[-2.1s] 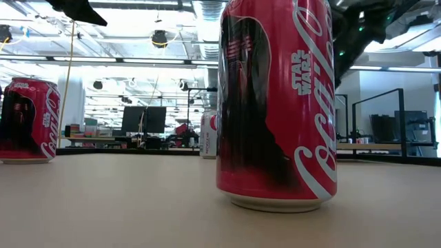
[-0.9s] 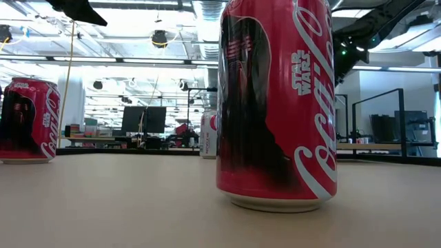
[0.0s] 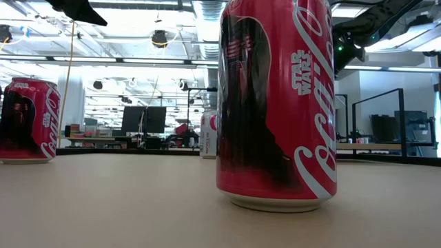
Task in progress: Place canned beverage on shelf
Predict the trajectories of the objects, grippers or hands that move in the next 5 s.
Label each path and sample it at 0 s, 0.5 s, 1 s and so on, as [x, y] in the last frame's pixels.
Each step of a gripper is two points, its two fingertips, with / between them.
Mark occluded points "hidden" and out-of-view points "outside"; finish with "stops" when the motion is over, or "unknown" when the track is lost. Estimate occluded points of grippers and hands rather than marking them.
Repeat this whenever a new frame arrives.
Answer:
robot's left gripper: [101, 18]/[108, 25] [101, 18]/[108, 25] [101, 18]/[108, 25] [101, 18]/[108, 25] [101, 18]/[108, 25] [101, 18]/[108, 25] [101, 18]/[108, 25] [101, 18]/[108, 25] [128, 31]/[135, 33] [182, 88]/[187, 83] [206, 98]/[206, 95]
robot's right gripper: [281, 115]/[282, 115] [284, 120]/[284, 120] [284, 138]/[284, 138] [278, 144]/[278, 144] [275, 144]/[275, 144] [274, 142]/[275, 142] [279, 110]/[280, 111] [252, 46]/[252, 46] [240, 59]/[240, 59] [254, 70]/[253, 70] [257, 75]/[256, 75]

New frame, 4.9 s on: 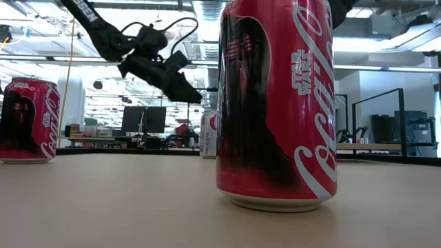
silver Diet Coke can: [211, 134] [211, 134] [211, 134] [211, 134] [211, 134] [211, 134] [211, 134] [210, 134] [210, 134] [208, 127] [203, 98]
robot's left gripper: [200, 100]/[202, 96] [210, 95]/[214, 92] [207, 89]/[215, 87] [208, 88]/[216, 87] [203, 95]/[213, 94] [210, 100]/[215, 93] [212, 107]/[218, 104] [213, 117]/[219, 115] [214, 123]/[220, 121] [210, 122]/[213, 119] [231, 73]/[225, 65]
robot's right gripper: [256, 70]/[255, 70] [258, 76]/[258, 76] [256, 74]/[255, 74] [256, 74]/[255, 74] [256, 74]/[256, 74] [256, 74]/[256, 74] [257, 75]/[256, 75] [256, 74]/[255, 74] [256, 74]/[255, 74] [261, 80]/[261, 80] [266, 81]/[266, 81]

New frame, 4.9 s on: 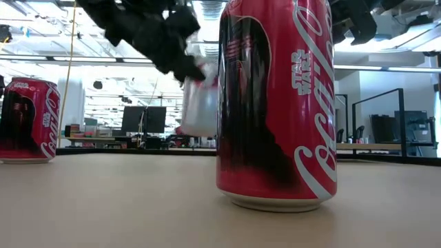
robot's left gripper: [217, 84]/[210, 76] [262, 88]/[259, 82] [257, 102]/[257, 95] [256, 87]/[255, 77] [187, 33]/[183, 29] [138, 13]/[139, 18] [132, 3]/[140, 13] [127, 7]/[134, 18] outside/[119, 5] stops
robot's right gripper: [268, 82]/[267, 82] [274, 89]/[273, 89] [284, 94]/[284, 94] [283, 93]/[283, 93] [280, 80]/[279, 80] [245, 50]/[243, 54] [248, 67]/[245, 79] [254, 80]/[249, 90] [250, 78]/[244, 92] [247, 77]/[240, 89] [248, 90]/[241, 99]

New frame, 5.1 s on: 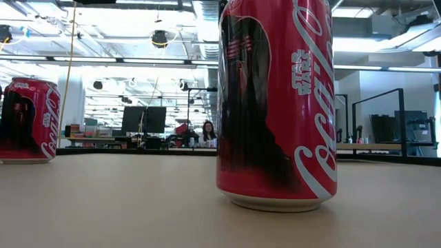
robot's right gripper: [248, 90]/[241, 99] [252, 105]/[246, 111] [249, 104]/[243, 110] [254, 101]/[248, 105] [284, 68]/[280, 74] [293, 78]/[295, 82] [305, 101]/[309, 103] [309, 101]/[314, 104] [304, 85]/[310, 91] [318, 106]/[318, 107] [312, 117]/[312, 117]

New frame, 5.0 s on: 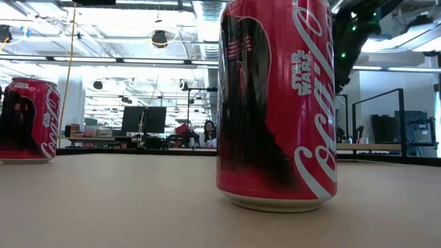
robot's right gripper: [312, 117]/[312, 117] [316, 127]/[316, 127] [319, 125]/[319, 125] [312, 123]/[312, 122] [314, 123]/[314, 123] [301, 95]/[301, 95] outside outside outside outside outside

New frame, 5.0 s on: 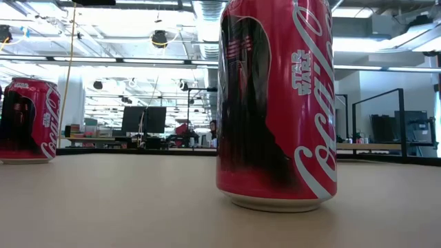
red Coca-Cola can: [276, 99] [276, 99] [276, 99] [277, 99] [278, 99] [278, 99] [280, 96] [305, 94] [329, 92] [344, 97] [347, 114]
robot's right gripper: outside outside outside/[246, 12] outside/[249, 27] outside/[244, 43] [309, 8]/[251, 43] [292, 53]/[259, 73] [316, 46]/[293, 55] [344, 68]/[335, 72] [335, 84]/[337, 83] [334, 104]/[339, 104]

